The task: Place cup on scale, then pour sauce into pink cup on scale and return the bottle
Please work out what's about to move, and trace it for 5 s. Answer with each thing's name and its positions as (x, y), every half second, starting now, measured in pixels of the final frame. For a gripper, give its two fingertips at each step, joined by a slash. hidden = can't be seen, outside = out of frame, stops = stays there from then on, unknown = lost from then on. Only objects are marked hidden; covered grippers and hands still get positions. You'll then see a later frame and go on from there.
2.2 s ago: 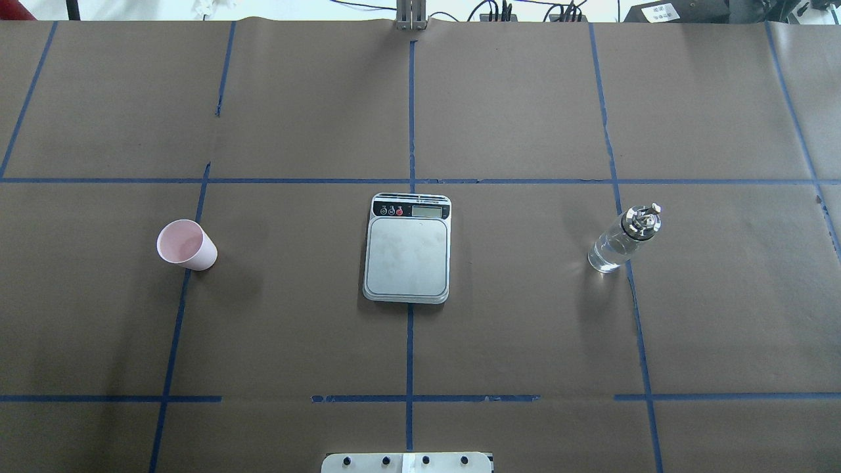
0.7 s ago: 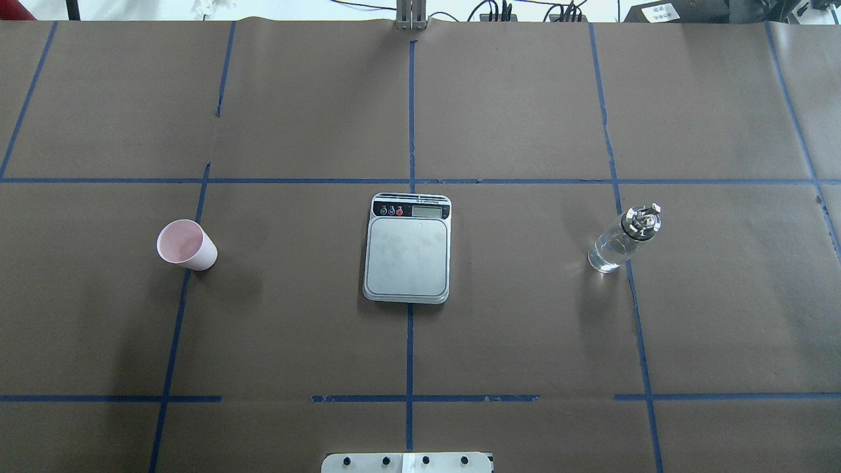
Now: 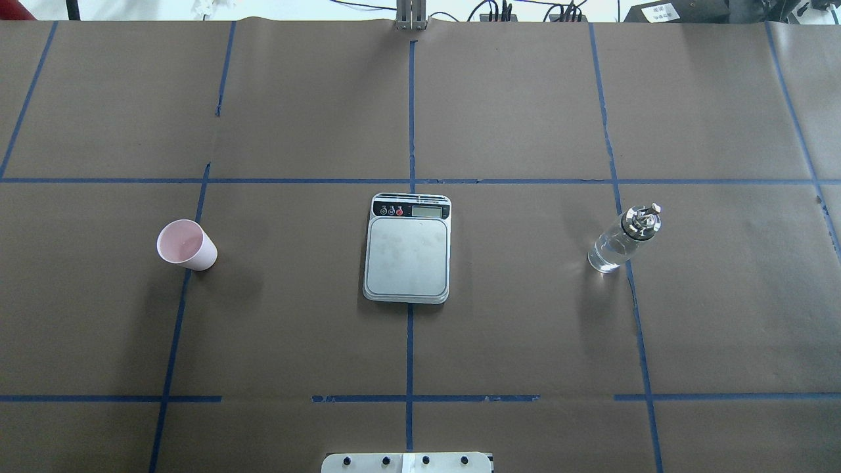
pink plastic cup: (188, 246) (188, 246) (188, 246) (188, 246) (188, 246) (188, 246) (202, 244) (260, 226) (328, 226) (389, 230) (404, 234)
robot's left gripper: outside outside (63, 171)/(104, 177) (140, 226)/(167, 225) (152, 238)/(175, 236) (156, 244)/(174, 243) (173, 246)/(174, 246) (241, 225)/(243, 225) (328, 223)/(330, 223) (371, 231)/(373, 231) (380, 235)/(385, 234)

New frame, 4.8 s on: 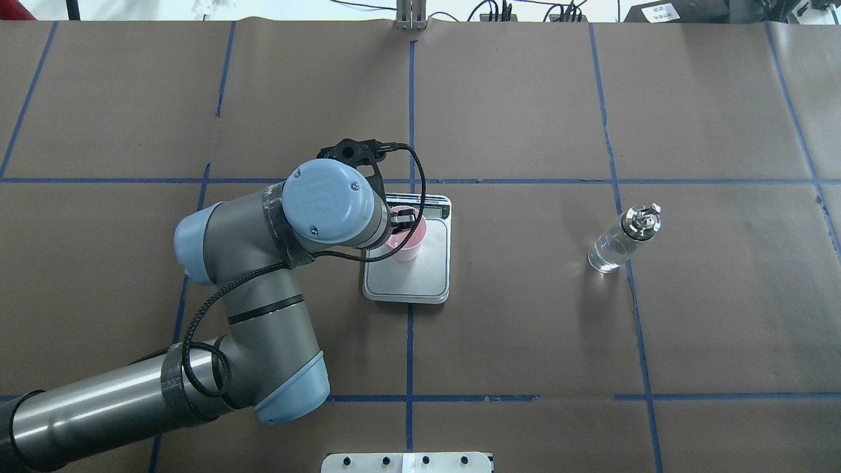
robot's left gripper: (382, 234)/(384, 233) (367, 235)/(398, 231) (300, 219)/(357, 224) (164, 156)/(221, 179) outside outside outside outside outside outside outside
robot's right gripper: outside outside outside (787, 116)/(832, 112) (706, 136)/(756, 136) (636, 195)/(690, 194) (581, 275)/(637, 271) (567, 302)/(619, 294) (575, 290)/(627, 279) (590, 268)/(641, 260) (596, 243)/(646, 236)

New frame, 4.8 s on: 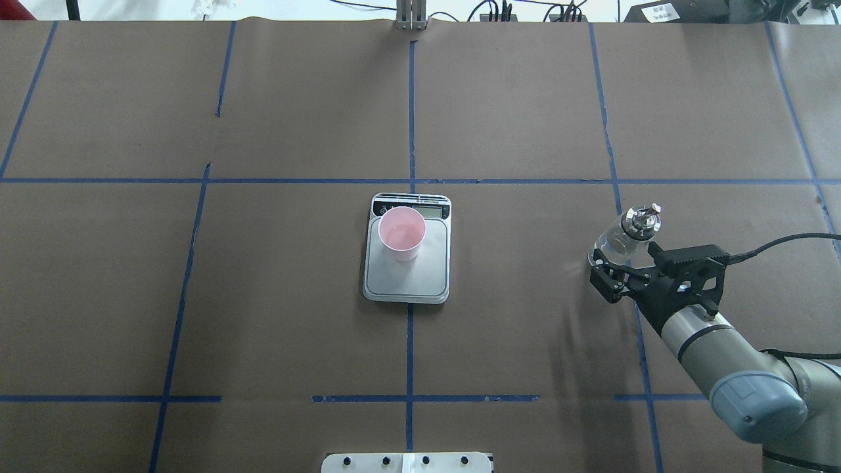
clear glass bottle with metal spout: (623, 239) (623, 239) (623, 239) (624, 236) (624, 221) (597, 200) (559, 183) (528, 189) (508, 196) (502, 181) (497, 168)
robot's right gripper: (597, 252)/(647, 245) (594, 231)/(645, 225) (597, 227)/(647, 221) (605, 220)/(642, 216) (609, 205)/(646, 199) (585, 181)/(623, 168) (544, 172)/(582, 156) (502, 182)/(534, 161) (482, 194)/(502, 170) (478, 182)/(488, 157) (475, 169)/(479, 144)

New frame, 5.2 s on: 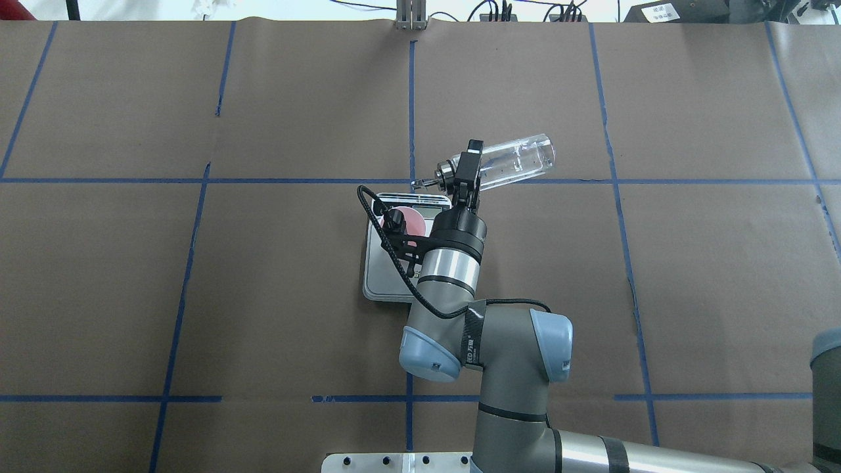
clear glass bottle with metal spout: (494, 163) (495, 166) (495, 169) (495, 171) (495, 171) (495, 171) (495, 171) (494, 171) (490, 180) (484, 187) (477, 193)
robot's right gripper: (476, 168)/(477, 142) (476, 173)/(472, 150) (477, 175)/(472, 152) (477, 175)/(472, 153) (477, 175)/(472, 153) (477, 175)/(472, 153) (477, 175)/(472, 153) (475, 173)/(473, 151) (468, 179)/(481, 156) (444, 179)/(474, 156) (429, 178)/(467, 158)

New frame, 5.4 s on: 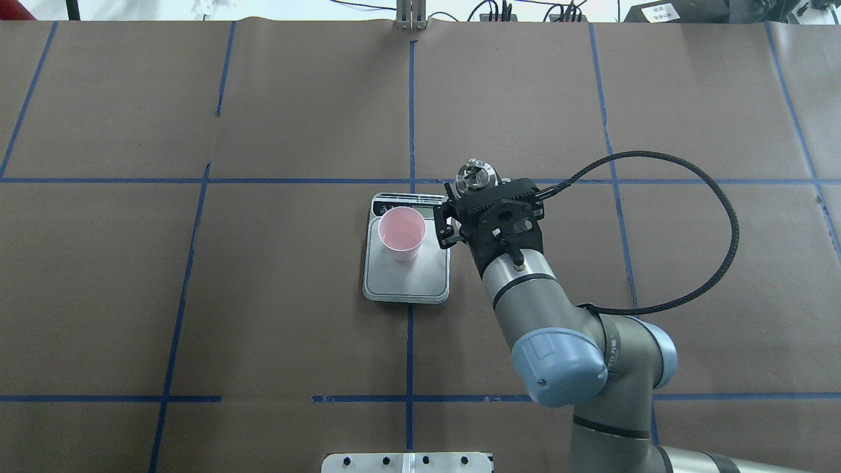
clear glass bottle with metal spout: (472, 197) (524, 210) (576, 223) (628, 236) (631, 240) stops
robot's right gripper: (451, 186)/(491, 173) (525, 197)/(563, 192) (584, 210)/(621, 208) (611, 217)/(648, 215) (612, 221)/(648, 219) (612, 221)/(653, 219) (607, 223)/(660, 220) (600, 234)/(652, 231) (595, 264)/(647, 260) (615, 273)/(667, 266) (655, 266)/(709, 254)

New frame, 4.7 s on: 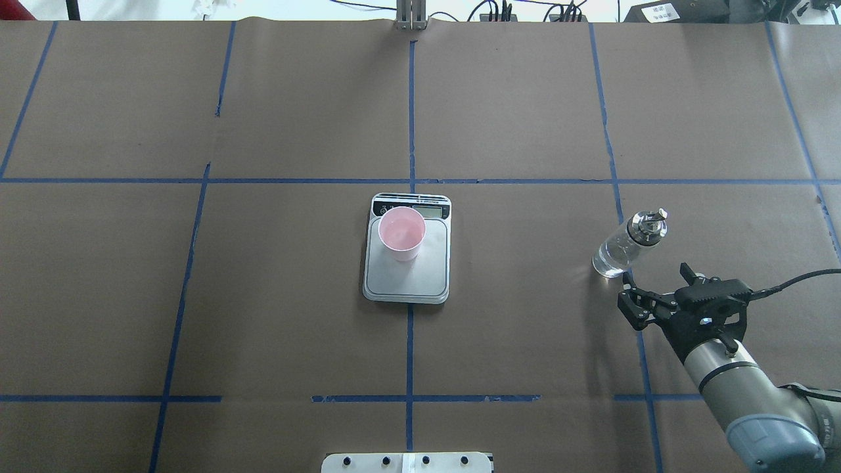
robot's right gripper: (626, 274)/(679, 266) (675, 254)/(729, 240) (742, 217)/(795, 195) outside outside outside outside outside outside stops

